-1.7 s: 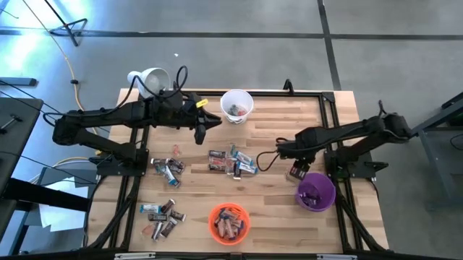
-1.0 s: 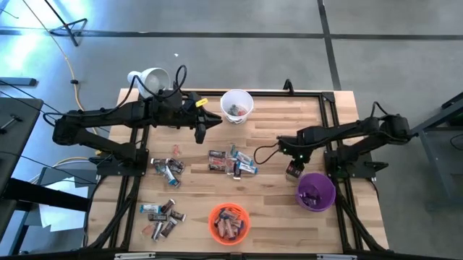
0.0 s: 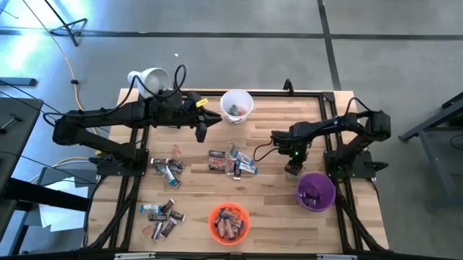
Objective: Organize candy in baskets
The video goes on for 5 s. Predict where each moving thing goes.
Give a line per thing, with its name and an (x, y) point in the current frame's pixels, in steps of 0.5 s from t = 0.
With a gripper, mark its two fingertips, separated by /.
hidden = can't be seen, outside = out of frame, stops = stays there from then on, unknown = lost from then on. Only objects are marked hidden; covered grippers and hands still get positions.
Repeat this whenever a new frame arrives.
red wrapped candy: hidden hidden hidden (274, 130) (273, 113) (265, 102) (249, 102) (241, 105) (239, 110) stops
robot's left gripper: (221, 116)/(222, 119) (221, 116)/(222, 118) (221, 116)/(222, 118) (221, 116)/(221, 118) (215, 101)/(217, 103) (211, 88)/(213, 89) (211, 84)/(214, 86) (214, 87)/(216, 89) (215, 86)/(217, 88) (218, 89)/(219, 91) (217, 92)/(218, 94)
robot's right gripper: (297, 170)/(299, 166) (297, 168)/(297, 168) (289, 159)/(289, 159) (277, 134)/(277, 134) (279, 113)/(279, 113) (265, 104)/(265, 104) (245, 103)/(245, 103) (240, 102)/(241, 99) (266, 121)/(269, 118) (292, 155)/(295, 150) (290, 176)/(293, 171)

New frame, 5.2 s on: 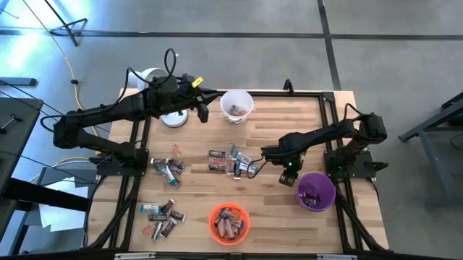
green wrapped candy: hidden hidden hidden (293, 176) (292, 174) hidden (277, 152) hidden hidden (233, 107) (230, 108)
robot's left gripper: (217, 92)/(218, 94) (217, 91)/(218, 93) (217, 92)/(218, 94) (217, 92)/(218, 94) (216, 91)/(218, 93) (216, 92)/(217, 94) (216, 93)/(217, 95) (216, 92)/(217, 94) (212, 81)/(213, 83) (210, 78)/(212, 80) (209, 82)/(211, 83)
robot's right gripper: (293, 178)/(295, 173) (292, 177)/(295, 172) (293, 178)/(295, 173) (293, 174)/(293, 174) (290, 173)/(290, 173) (286, 168)/(286, 168) (271, 142)/(271, 142) (249, 106)/(249, 106) (238, 91)/(238, 91) (237, 94)/(240, 91) (279, 117)/(282, 112)

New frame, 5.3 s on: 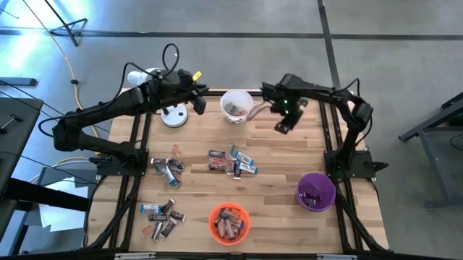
purple basket: (315, 192) (315, 192) (315, 192) (316, 197) (317, 203) (316, 206) stops
robot's right gripper: (292, 130)/(296, 125) (309, 153)/(313, 149) (309, 165)/(314, 162) (314, 174)/(318, 170) (312, 186)/(316, 183) (311, 184)/(316, 180) (310, 179)/(314, 174) (312, 185)/(314, 181) (314, 183)/(314, 182) (310, 179)/(310, 179) (302, 163)/(302, 162)

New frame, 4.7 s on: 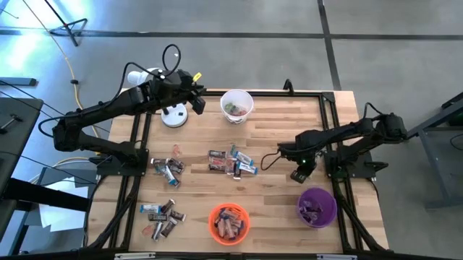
robot's left gripper: (203, 87)/(205, 89) (203, 87)/(205, 89) (205, 83)/(207, 85) (208, 77)/(210, 78) (210, 77)/(212, 78) (214, 83)/(215, 84) (220, 101)/(220, 103) (219, 119)/(220, 121) (220, 130)/(221, 132) (216, 142)/(217, 144) (215, 150)/(216, 152)
robot's right gripper: (308, 176)/(308, 176) (295, 148)/(295, 148) (264, 103)/(264, 103) (250, 95)/(250, 95) (240, 96)/(242, 93) (246, 101)/(250, 96) (269, 125)/(273, 119) (267, 149)/(271, 142) (274, 162)/(278, 156) (271, 162)/(273, 152) (251, 155)/(257, 150)

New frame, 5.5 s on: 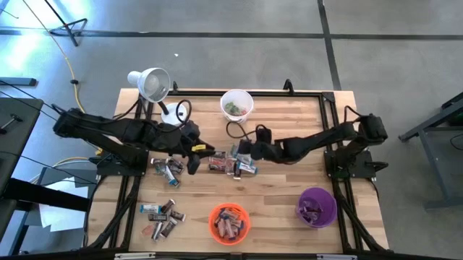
robot's left gripper: (214, 149)/(215, 152) (206, 138)/(206, 140) (204, 138)/(205, 140) (198, 135)/(199, 137) (194, 132)/(195, 134) (193, 131)/(194, 134) (192, 124)/(192, 127) (193, 109)/(194, 111) (192, 103)/(193, 105) (192, 105)/(193, 108) (191, 111)/(192, 114)
robot's right gripper: (240, 144)/(246, 145) (231, 138)/(238, 138) (227, 149)/(234, 148) (233, 145)/(239, 144) (230, 154)/(237, 154) (235, 153)/(236, 153) (225, 137)/(225, 137) (236, 99)/(236, 99) (235, 98)/(239, 94) (235, 139)/(240, 135) (223, 162)/(230, 159)

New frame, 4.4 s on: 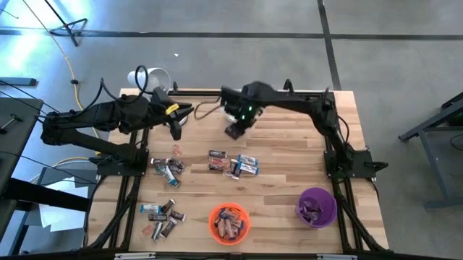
robot's left gripper: (192, 105)/(193, 107) (192, 111)/(193, 114) (184, 108)/(185, 111) (182, 108)/(183, 111) (182, 109)/(183, 112) (182, 109)/(183, 112) (182, 109)/(183, 112) (185, 103)/(186, 106) stops
robot's right gripper: (238, 135)/(243, 130) (223, 156)/(230, 153) (224, 170)/(231, 168) (225, 165)/(231, 163) (229, 165)/(229, 165) (230, 167)/(230, 167) (232, 146)/(232, 146) (239, 109)/(239, 109) (241, 105)/(244, 103) (241, 107)/(245, 102) (236, 145)/(237, 139)

